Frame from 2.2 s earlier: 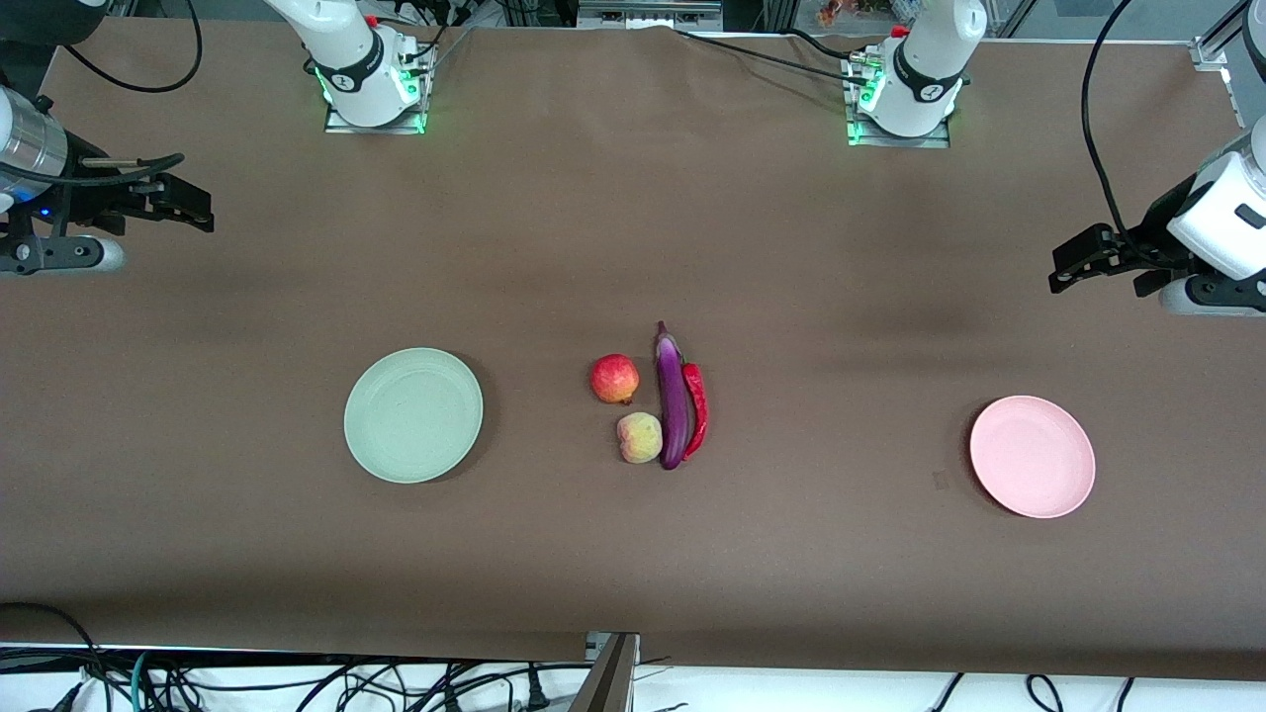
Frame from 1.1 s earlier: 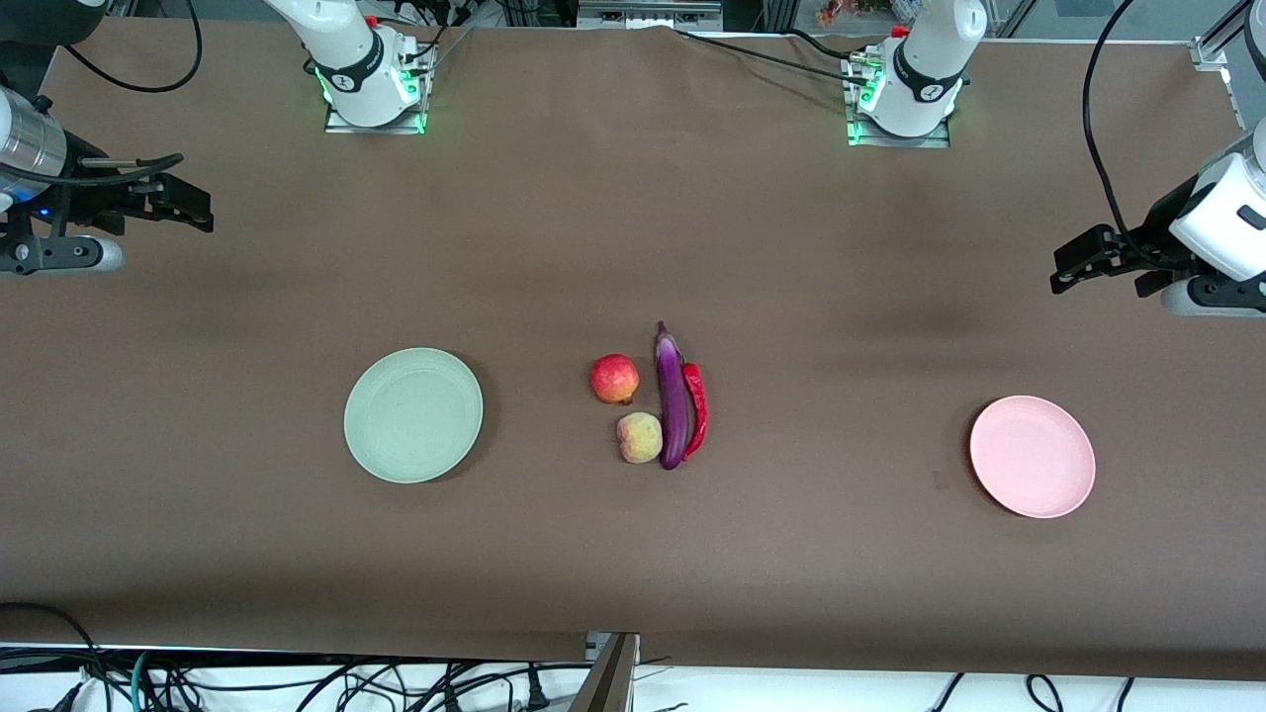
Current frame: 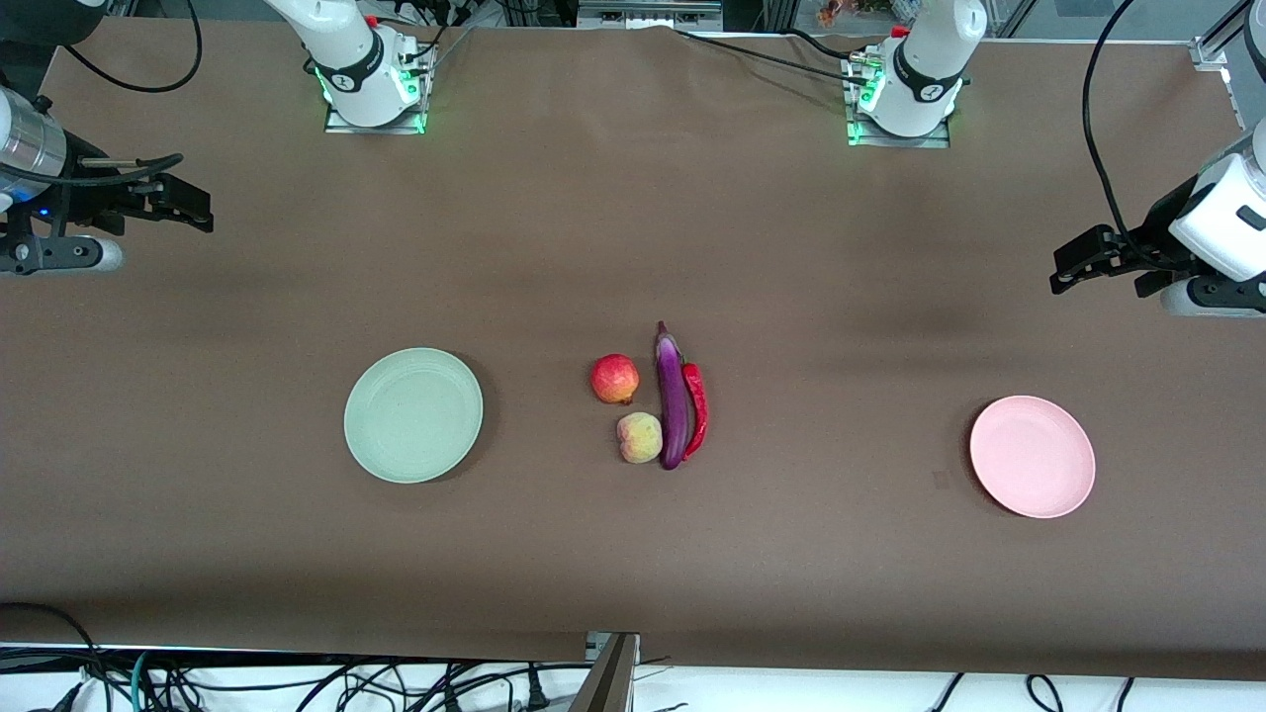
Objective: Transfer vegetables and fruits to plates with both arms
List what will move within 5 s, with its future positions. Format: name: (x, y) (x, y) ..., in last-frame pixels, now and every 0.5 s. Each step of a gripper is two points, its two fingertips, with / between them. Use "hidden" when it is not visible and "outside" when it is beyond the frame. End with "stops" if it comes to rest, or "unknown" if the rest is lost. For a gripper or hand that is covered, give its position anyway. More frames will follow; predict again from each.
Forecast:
robot's right gripper: (126, 227)/(207, 225) (126, 227)/(207, 225) (125, 227)/(206, 225) (125, 227)/(206, 225) (125, 227)/(206, 225) (125, 227)/(206, 225) (125, 228)/(206, 225) (126, 230)/(206, 227) (136, 237)/(216, 234) (156, 253)/(232, 250) (189, 279)/(259, 273)

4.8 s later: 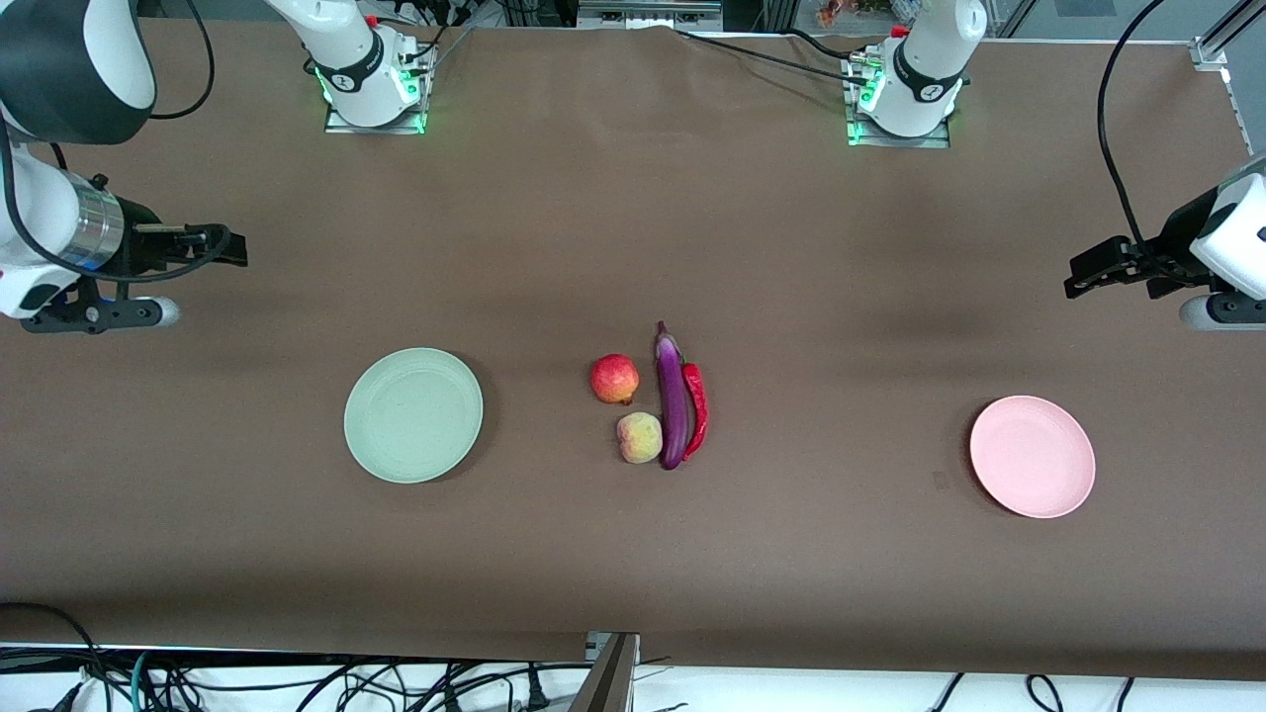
red pomegranate: (615, 378) (615, 378) (615, 378) (615, 378) (615, 378) (612, 380) (605, 384) (555, 394) (467, 410) (392, 423) (384, 421)
robot's left gripper: (1069, 290)/(1146, 290) (1076, 295)/(1150, 293) (1074, 294)/(1148, 292) (1069, 293)/(1144, 292) (1037, 294)/(1105, 297) (995, 315)/(1059, 319) (875, 348)/(933, 350) (725, 393)/(777, 387) (703, 416)/(751, 409) (678, 410)/(726, 404) (688, 414)/(721, 409)
robot's right gripper: (167, 263)/(241, 259) (249, 310)/(313, 305) (428, 351)/(486, 360) (544, 361)/(595, 376) (578, 363)/(625, 378) (589, 366)/(636, 380) (592, 372)/(632, 383) (531, 374)/(576, 386) (420, 407)/(466, 413) (363, 418)/(408, 422) (358, 417)/(403, 422)

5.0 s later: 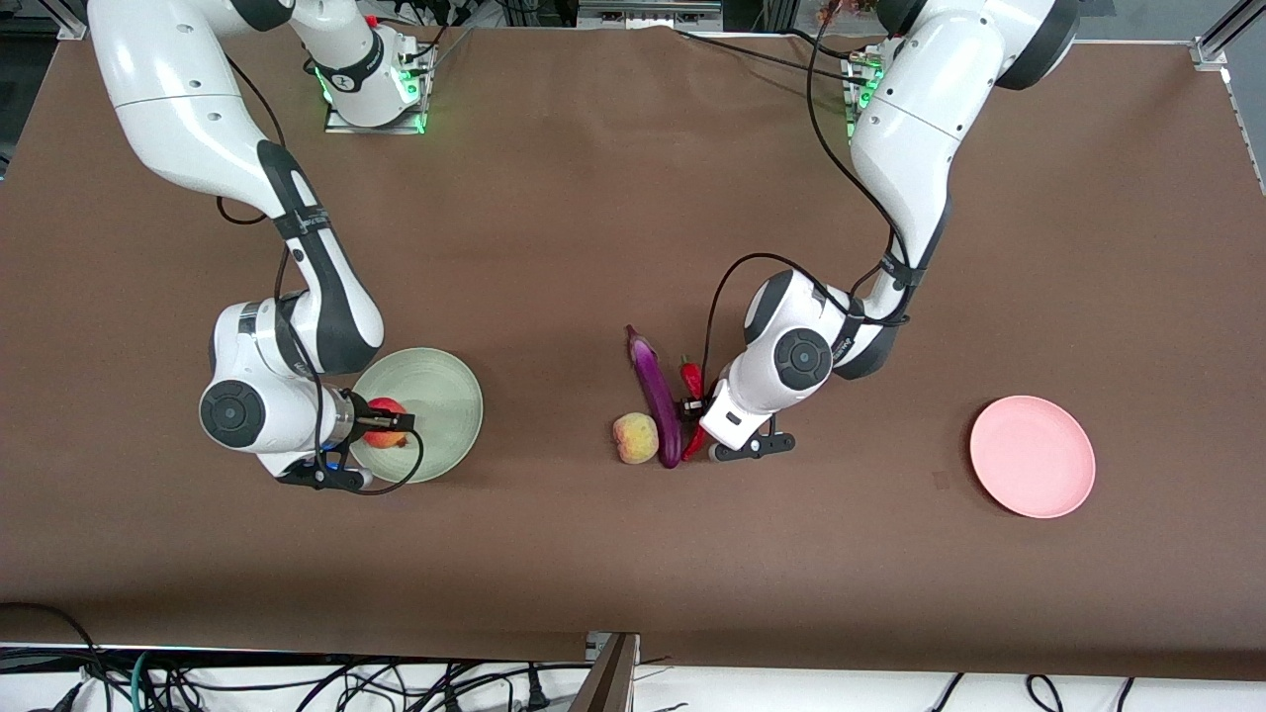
yellow-pink peach: (635, 439) (635, 439) (635, 439) (635, 439) (635, 439) (635, 439) (635, 439) (637, 441) (610, 454) (523, 441) (460, 422)
red chili pepper: (696, 409) (732, 420) (890, 447) (993, 464) (1040, 469) (1051, 476) stops
robot's left gripper: (688, 414)/(720, 409) (723, 431)/(732, 431) (866, 470)/(875, 472) (1018, 470)/(1026, 476) (1048, 478)/(1057, 485) (1038, 475)/(1072, 501) (1001, 461)/(1051, 497) (862, 439)/(914, 464) (721, 412)/(774, 417) (657, 388)/(706, 384) (643, 387)/(675, 384)
robot's right gripper: (358, 417)/(403, 422) (351, 423)/(403, 428) (415, 427)/(470, 434) (550, 427)/(600, 438) (594, 432)/(642, 440) (607, 429)/(655, 434) (606, 434)/(653, 439) (615, 439)/(653, 443) (588, 451)/(627, 456) (486, 440)/(531, 441) (417, 426)/(463, 423)

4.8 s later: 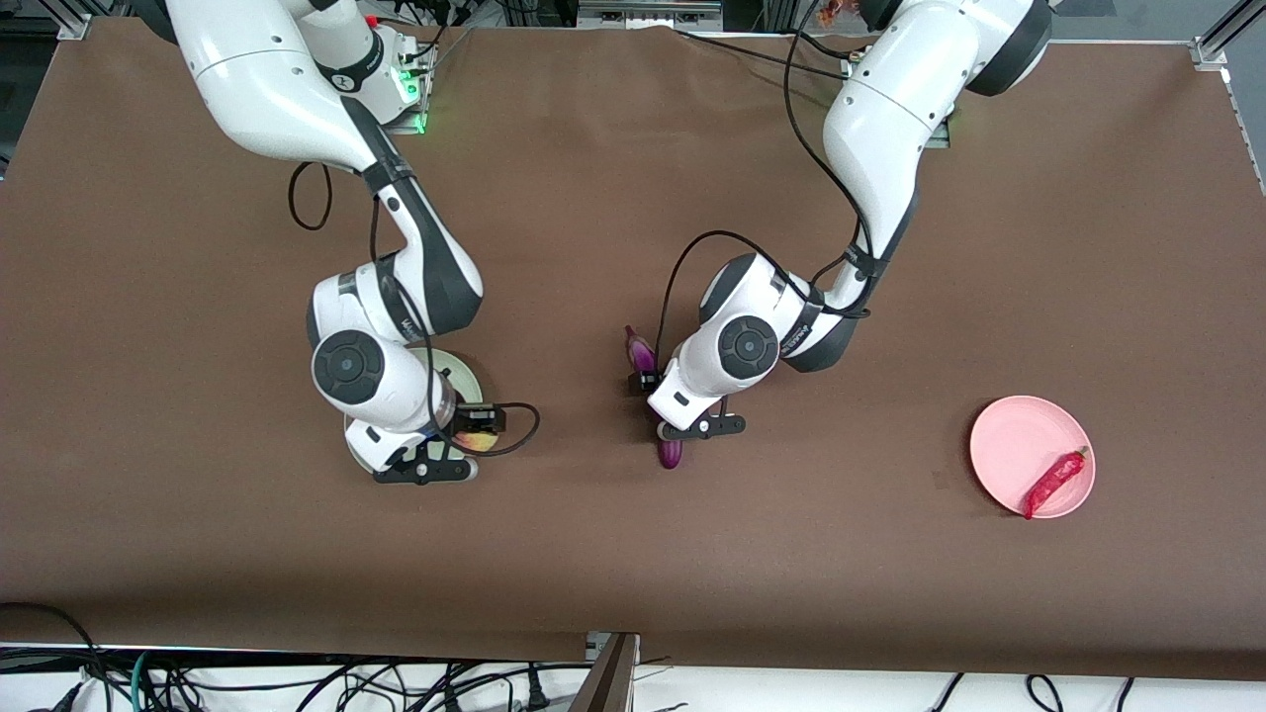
yellow-pink peach: (475, 429) (441, 412) (440, 402) (446, 394) stops
purple eggplant: (657, 398) (662, 403) (791, 426) (932, 448) (1004, 455) (1030, 468) stops
robot's left gripper: (641, 386)/(688, 381) (647, 389)/(666, 387) (752, 427)/(771, 428) (934, 434)/(950, 443) (1015, 433)/(1029, 445) (1027, 451)/(1041, 464) (1023, 444)/(1062, 480) (1025, 441)/(1074, 478) (1045, 366)/(1112, 396) (1030, 296)/(1107, 314) (999, 277)/(1074, 289)
robot's right gripper: (444, 431)/(489, 430) (406, 417)/(451, 415) (407, 412)/(453, 411) (316, 397)/(381, 392) (218, 343)/(295, 336) (178, 273)/(259, 266) (110, 219)/(195, 217) (128, 220)/(210, 218) stops

